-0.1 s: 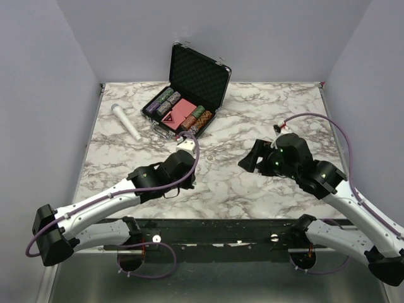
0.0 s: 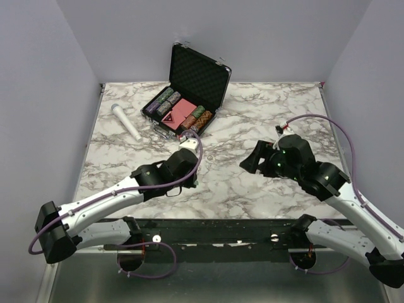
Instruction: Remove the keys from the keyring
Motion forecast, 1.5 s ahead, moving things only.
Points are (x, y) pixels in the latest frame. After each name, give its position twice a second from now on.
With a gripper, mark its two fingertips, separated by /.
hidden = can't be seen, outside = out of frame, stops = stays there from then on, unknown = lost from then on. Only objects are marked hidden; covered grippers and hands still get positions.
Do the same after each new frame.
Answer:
green key tag: (194, 183) (193, 187) (191, 191) (191, 191)
robot's left gripper: (196, 176)/(196, 177) (188, 159)/(209, 164) (158, 165)/(180, 170) (143, 176)/(163, 181)
robot's right gripper: (241, 163)/(257, 166) (247, 168)/(263, 171) (246, 166)/(262, 169) (272, 163)/(284, 169)

